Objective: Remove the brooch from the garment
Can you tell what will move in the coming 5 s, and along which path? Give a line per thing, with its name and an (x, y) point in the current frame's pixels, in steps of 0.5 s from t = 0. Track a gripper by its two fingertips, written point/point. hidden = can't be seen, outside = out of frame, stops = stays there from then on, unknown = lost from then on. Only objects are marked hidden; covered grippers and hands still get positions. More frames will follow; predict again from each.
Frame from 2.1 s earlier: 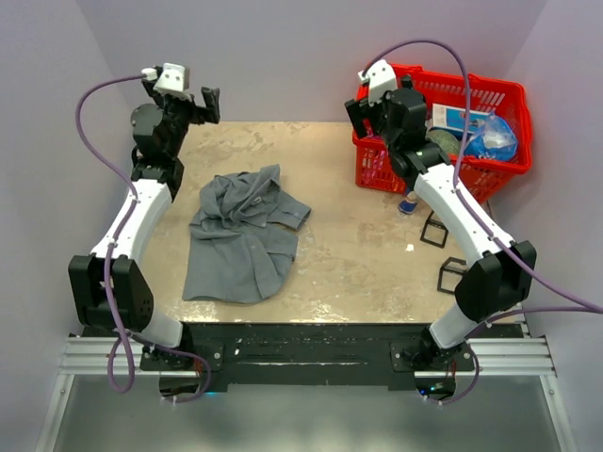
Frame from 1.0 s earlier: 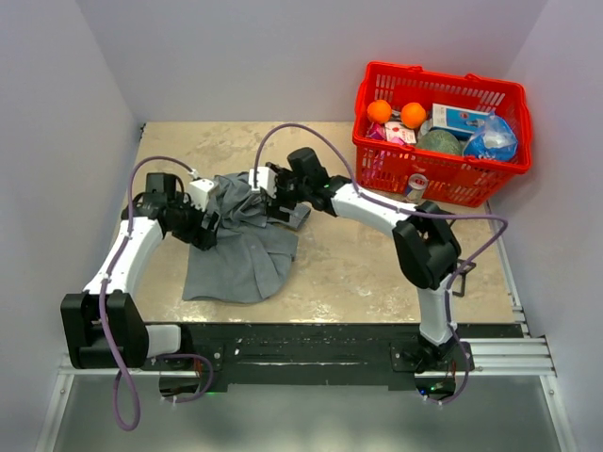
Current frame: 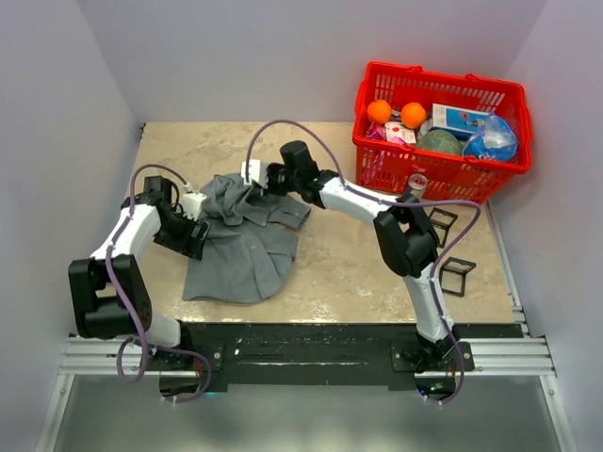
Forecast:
grey shirt: (243, 236) (246, 233) (250, 229) (256, 225) (261, 222) (261, 222) (259, 217) (244, 171) (233, 138) (250, 199) (259, 232)
gold brooch: hidden hidden (269, 197) (277, 194) (284, 192) (284, 192) (283, 189) (284, 155) (288, 141) (299, 232) (304, 282)
robot's left gripper: (178, 249)/(200, 258) (191, 259)/(199, 261) (192, 251)/(192, 251) (169, 195)/(178, 198) (178, 254)/(194, 259) (183, 269)/(192, 271) (185, 262)/(185, 262) (125, 115)/(125, 115) (38, 27)/(38, 27) (121, 154)/(121, 154) (177, 217)/(177, 217)
robot's right gripper: (261, 182)/(261, 182) (275, 153)/(275, 153) (286, 141)/(286, 141) (298, 127)/(298, 127) (306, 134)/(306, 134) (305, 134)/(306, 134) (306, 134)/(306, 133) (327, 89)/(327, 89) (338, 40)/(338, 40) (350, 190)/(358, 183) (321, 217)/(323, 195)

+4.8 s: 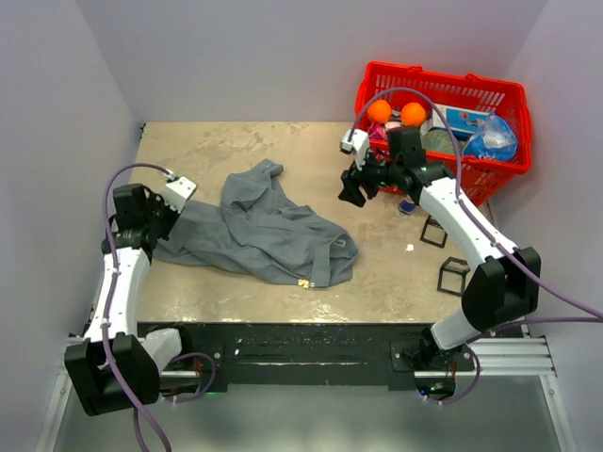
grey shirt: (259, 232) (259, 232) (259, 232) (254, 199) (238, 144) (237, 164) (251, 202) (268, 223) (280, 236) stops
gold brooch: (304, 282) (304, 282) (304, 282) hidden (319, 101) (328, 146) (334, 180) hidden hidden hidden hidden
robot's left gripper: (169, 217)/(169, 217) (188, 218)/(188, 218) (192, 218)/(192, 218) (175, 188)/(175, 188) (85, 66)/(85, 66) (42, 80)/(42, 80) (155, 242)/(155, 242) (173, 268)/(173, 268) (174, 269)/(174, 269) (174, 267)/(174, 267) (173, 260)/(173, 260)
robot's right gripper: (338, 198)/(348, 181) (313, 249)/(310, 229) (311, 263)/(308, 255) (308, 191)/(308, 191) (343, 95)/(343, 95) (357, 63)/(357, 63) (368, 238)/(370, 232) (342, 237)/(346, 222) (338, 250)/(346, 235) (334, 243)/(338, 237) (331, 214)/(333, 211)

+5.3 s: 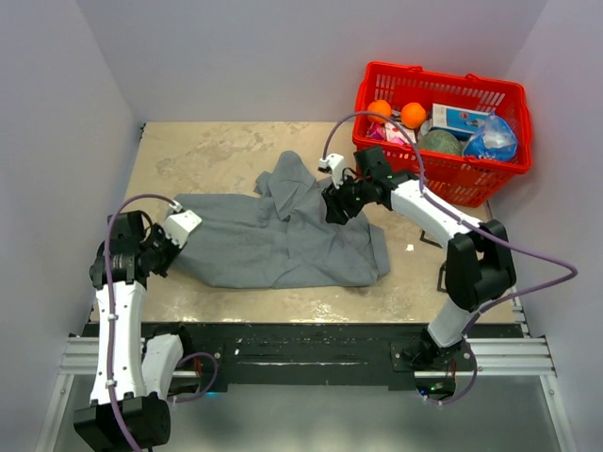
grey shirt: (280, 234) (280, 234) (280, 234) (255, 190) (230, 141) (230, 129) (237, 159) (243, 204) (245, 230) (241, 226) (237, 223)
gold brooch: hidden hidden hidden hidden (327, 144) (339, 153) (352, 197) (325, 207) (308, 210) (305, 204) (302, 198)
robot's left gripper: (172, 256)/(172, 256) (172, 255)/(172, 255) (172, 255)/(172, 255) (160, 227)/(160, 227) (50, 84)/(50, 84) outside outside (124, 179)/(124, 179) (130, 154)/(130, 154) (129, 134)/(150, 143) (258, 209)/(267, 220)
robot's right gripper: (327, 220)/(336, 209) (330, 235)/(338, 225) (332, 239)/(334, 236) (328, 175)/(328, 175) (349, 57)/(349, 57) outside (424, 27)/(424, 27) (326, 139)/(326, 139) (298, 128)/(300, 126) (296, 130)/(310, 114) (311, 223)/(316, 212)

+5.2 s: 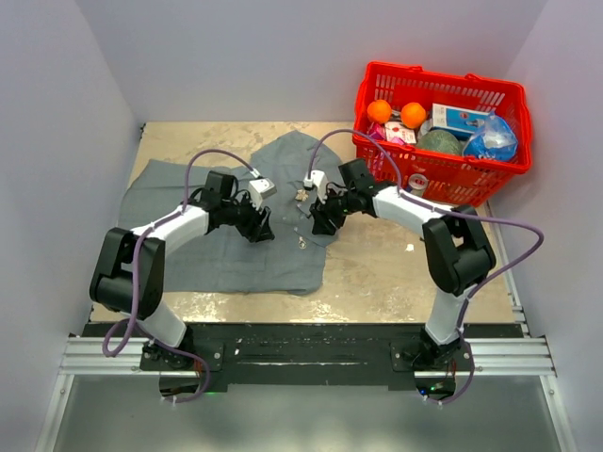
robot's left gripper: (265, 226)/(273, 236) (266, 231)/(274, 239) (272, 234)/(280, 240) (274, 233)/(280, 239) (270, 233)/(277, 239) (283, 236)/(287, 239) (293, 239)/(296, 240) (277, 244)/(284, 244) (263, 233)/(274, 237) (276, 245)/(292, 251) (272, 254)/(287, 256)
robot's right gripper: (313, 232)/(318, 221) (314, 233)/(315, 231) (312, 216)/(313, 214) (303, 231)/(306, 221) (309, 234)/(310, 232) (301, 214)/(301, 213) (303, 234)/(303, 233) (281, 273)/(286, 262) (274, 247)/(282, 227) (304, 258)/(307, 250) (295, 260)/(300, 250)

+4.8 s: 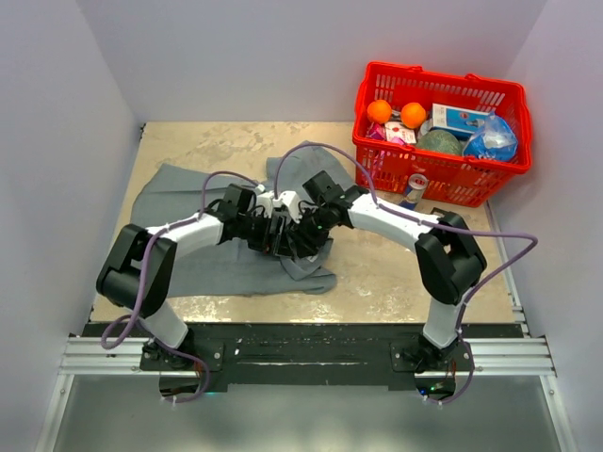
robot's left gripper: (276, 251)/(292, 255) (271, 256)/(282, 257) (274, 258)/(284, 261) (283, 265)/(283, 265) (278, 266)/(278, 266) (283, 243)/(283, 243) (280, 246)/(280, 246) (270, 253)/(270, 253) (265, 260)/(265, 260) (276, 253)/(276, 253) (279, 263)/(279, 263)
robot's right gripper: (299, 256)/(304, 245) (301, 257)/(307, 248) (308, 256)/(314, 248) (296, 258)/(303, 248) (296, 254)/(297, 252) (307, 231)/(309, 228) (298, 262)/(304, 255) (286, 260)/(294, 253) (290, 250)/(293, 247) (322, 233)/(323, 233) (309, 236)/(310, 235)

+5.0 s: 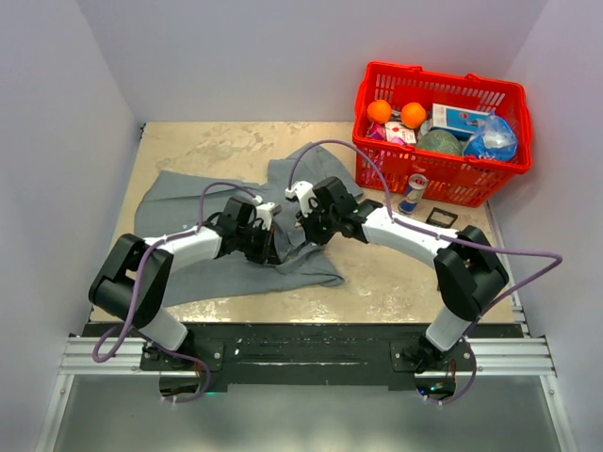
robot's right gripper: (308, 237)/(309, 236) (307, 263)/(308, 263) (305, 265)/(306, 264) (291, 261)/(291, 261) (289, 272)/(289, 271) (286, 265)/(289, 260) (284, 262)/(287, 257) (283, 264)/(287, 257) (283, 265)/(287, 259) stops

